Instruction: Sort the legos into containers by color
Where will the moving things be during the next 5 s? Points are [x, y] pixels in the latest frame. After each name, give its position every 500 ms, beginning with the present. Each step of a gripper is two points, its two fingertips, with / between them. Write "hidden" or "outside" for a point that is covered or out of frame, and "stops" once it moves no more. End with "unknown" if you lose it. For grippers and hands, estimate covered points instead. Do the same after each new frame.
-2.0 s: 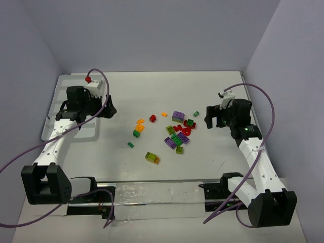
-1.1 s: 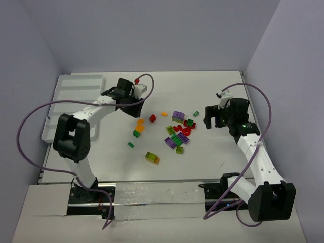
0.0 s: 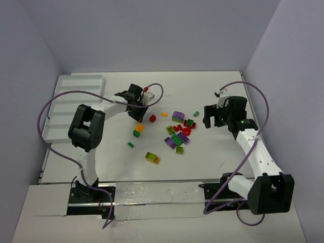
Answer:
orange arch lego: [140, 121] [135, 120] [97, 115] [81, 129] [79, 133] [79, 133] [79, 133] hidden hidden hidden [79, 133]
orange rounded lego: [140, 128] [140, 128] [140, 128] [140, 128] [140, 128] [140, 128] [140, 128] [140, 128] [139, 127] [128, 116] [92, 119]
robot's left gripper: [139, 119]/[142, 121] [135, 119]/[137, 121] [91, 114]/[94, 115] [78, 129]/[81, 129] [74, 129]/[85, 129] [107, 106]/[116, 109] [135, 122]/[144, 128] [136, 124]/[144, 130] [138, 126]/[143, 129] [131, 108]/[137, 111] [86, 117]/[93, 117]

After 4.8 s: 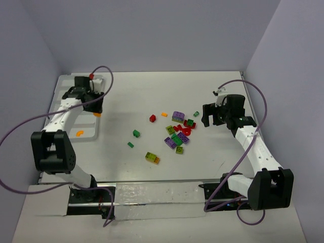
orange rounded lego: [97, 113] [83, 130] [87, 134] [87, 134] hidden [87, 134] stops
small orange lego: [164, 114] [164, 114] [164, 114] [164, 114] [164, 114] hidden hidden hidden hidden hidden [80, 135]
robot's left gripper: [95, 110]/[102, 111] [80, 127]/[87, 127] [75, 125]/[88, 126] [132, 91]/[141, 96] [153, 106]/[161, 110] [159, 113]/[167, 117] [161, 113]/[168, 117] [162, 115]/[166, 116] [141, 96]/[146, 97] [81, 120]/[86, 120] [78, 133]/[85, 132]
robot's right gripper: [202, 120]/[218, 116] [202, 120]/[217, 116] [202, 120]/[217, 115] [202, 120]/[218, 116] [202, 121]/[218, 117] [203, 120]/[219, 117] [203, 120]/[219, 117] [203, 120]/[219, 117] [203, 120]/[218, 117] [199, 121]/[214, 116] [193, 123]/[208, 117]

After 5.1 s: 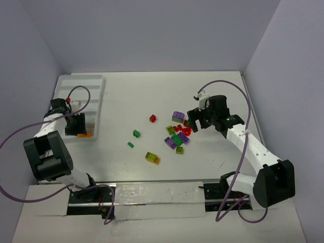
lime green lego brick: [150, 156] [150, 156] [150, 156] hidden [151, 156] [151, 155] [153, 139] [154, 132] [154, 132] [154, 133] [151, 132]
long yellow-orange curved lego: [153, 159] [153, 159] [153, 159] [153, 159] [153, 157] [153, 156] [156, 141] [158, 134] stops
robot's left gripper: [78, 134]/[86, 133] [81, 127]/[93, 128] [142, 129]/[143, 143] [156, 151]/[152, 162] [155, 151]/[154, 158] [155, 153]/[153, 159] [152, 128]/[153, 133] [156, 130]/[156, 134] stops
robot's right gripper: [190, 125]/[204, 117] [177, 134]/[189, 123] [190, 128]/[203, 120] [192, 128]/[205, 122] [192, 129]/[205, 123] [191, 127]/[205, 121] [185, 126]/[195, 117] [167, 138]/[170, 126] [161, 140]/[163, 129] [159, 137]/[160, 130] [157, 137]/[158, 132]

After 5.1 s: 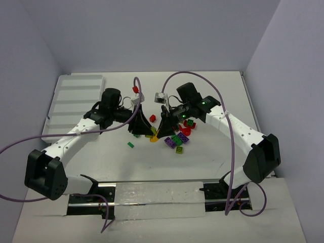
lime green lego brick: [151, 132] [106, 110] [84, 116] [83, 120] [84, 120] hidden hidden hidden [84, 120] hidden hidden
long yellow-orange curved lego: [156, 136] [158, 135] [159, 133] [159, 131] [153, 128] [144, 127] [143, 127] [142, 127] [138, 126] [123, 123] hidden
robot's left gripper: [153, 129]/[153, 132] [100, 103]/[104, 105] [81, 114]/[86, 115] [78, 116]/[88, 118] [102, 94]/[109, 99] [134, 116]/[137, 126] [139, 120]/[143, 132] [142, 125]/[144, 130] [140, 127]/[142, 131] [111, 125]/[114, 128] [84, 121]/[87, 124]
robot's right gripper: [157, 136]/[157, 132] [159, 136]/[160, 131] [160, 133]/[162, 129] [159, 131]/[162, 127] [154, 127]/[157, 123] [143, 127]/[145, 126] [140, 126]/[143, 126] [140, 124]/[142, 125] [142, 122]/[146, 123] [177, 97]/[188, 94] [191, 106]/[206, 96]

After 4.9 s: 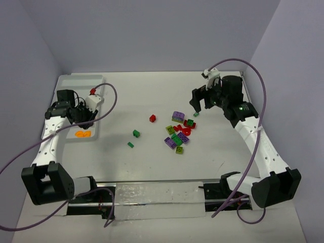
green square lego brick: [136, 134] [136, 134] [136, 134] [136, 134] [136, 134] [136, 134] [136, 134] [136, 134] [126, 125] [85, 92] [80, 93]
robot's left gripper: [90, 121]/[93, 124] [70, 120]/[73, 123] [65, 132]/[66, 135] [62, 129]/[65, 135] [59, 97]/[67, 107] [125, 112]/[131, 125] [134, 122]/[141, 130] [135, 131]/[142, 136] [128, 124]/[132, 127] [79, 88]/[85, 88] [80, 96]/[86, 96]
robot's right gripper: [190, 102]/[205, 93] [195, 105]/[209, 94] [195, 107]/[209, 96] [194, 107]/[208, 96] [193, 106]/[207, 96] [192, 102]/[207, 92] [193, 101]/[208, 92] [193, 101]/[208, 91] [193, 101]/[208, 92] [193, 99]/[208, 90] [192, 99]/[207, 89]

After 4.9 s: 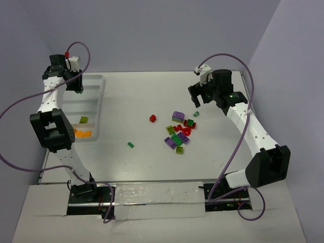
green square lego brick: [79, 92] [83, 99] [86, 106] stops
small flat green lego: [131, 145] [131, 145] [131, 145] [131, 145] hidden hidden hidden hidden hidden [73, 100] [75, 103]
robot's left gripper: [77, 89]/[83, 90] [83, 103]/[88, 103] [80, 105]/[93, 105] [125, 115]/[132, 124] [132, 134]/[131, 145] [134, 139]/[130, 147] [135, 142]/[132, 148] [133, 145]/[132, 147] [124, 97]/[125, 98] [75, 92]/[77, 92] [75, 102]/[77, 102]
robot's right gripper: [192, 99]/[207, 89] [191, 99]/[206, 89] [191, 97]/[206, 87] [192, 103]/[206, 93] [192, 105]/[206, 96] [193, 106]/[207, 96] [194, 106]/[209, 96] [194, 106]/[209, 97] [192, 105]/[206, 96] [188, 104]/[202, 95] [188, 106]/[201, 96]

